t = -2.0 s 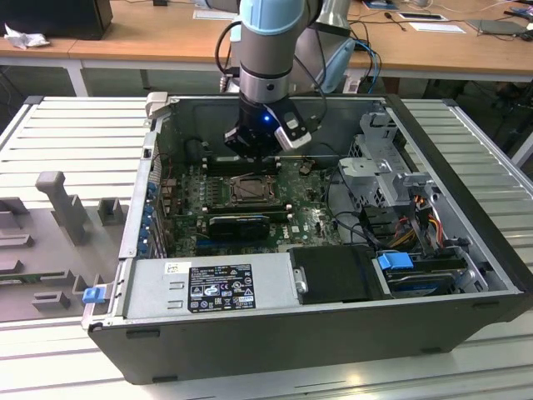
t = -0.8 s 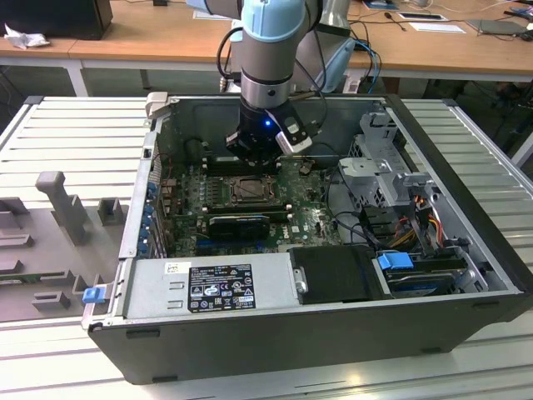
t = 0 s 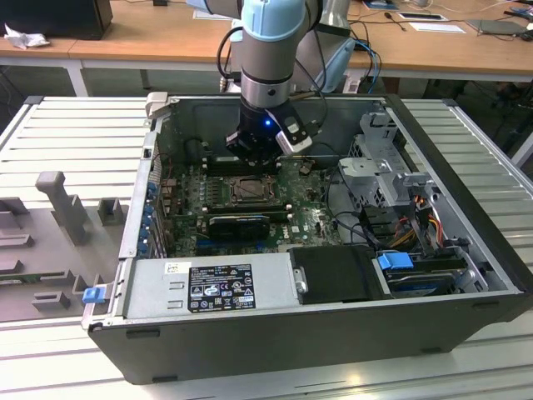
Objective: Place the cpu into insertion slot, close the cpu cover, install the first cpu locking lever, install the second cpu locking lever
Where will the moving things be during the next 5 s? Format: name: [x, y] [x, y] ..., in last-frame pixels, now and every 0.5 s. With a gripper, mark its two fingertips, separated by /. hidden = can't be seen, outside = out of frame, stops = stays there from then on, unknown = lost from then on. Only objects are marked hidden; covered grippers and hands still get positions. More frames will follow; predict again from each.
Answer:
gripper: [258, 174]/[257, 174] [258, 175]/[257, 175] [258, 175]/[258, 175] [259, 170]/[258, 170] [259, 171]/[258, 171] [259, 172]/[259, 172] [259, 171]/[259, 171] [260, 163]/[259, 163] [260, 161]/[260, 161] [261, 166]/[261, 166] [261, 171]/[261, 171]

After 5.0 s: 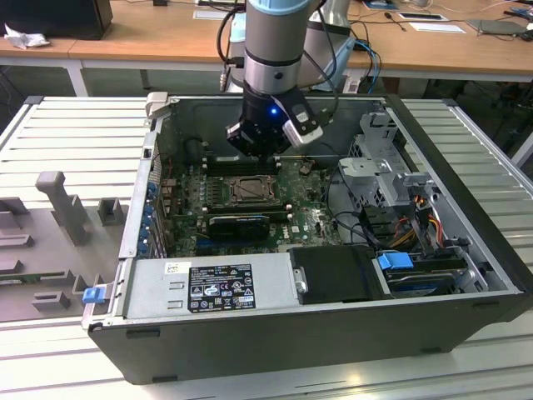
gripper: [261, 171]/[261, 171] [262, 178]/[261, 178] [263, 185]/[262, 185] [262, 192]/[262, 192] [246, 193]/[245, 193] [243, 196]/[243, 196] [241, 197]/[240, 197] [237, 199]/[237, 199] [234, 198]/[234, 198] [232, 202]/[231, 202] [231, 203]/[231, 203]

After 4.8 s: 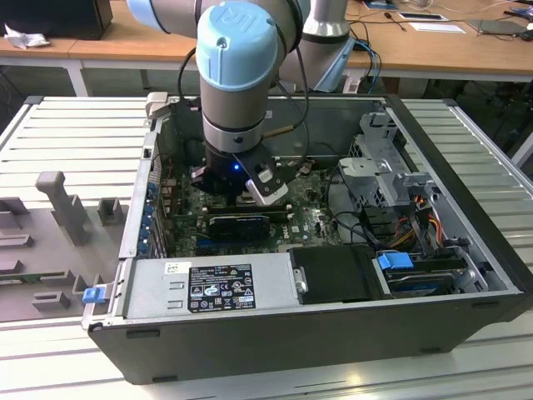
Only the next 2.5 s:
gripper: [231, 203]/[231, 203] [231, 203]/[231, 203] [231, 203]/[231, 203] [230, 203]/[230, 203] [229, 201]/[228, 201] [228, 192]/[228, 192]

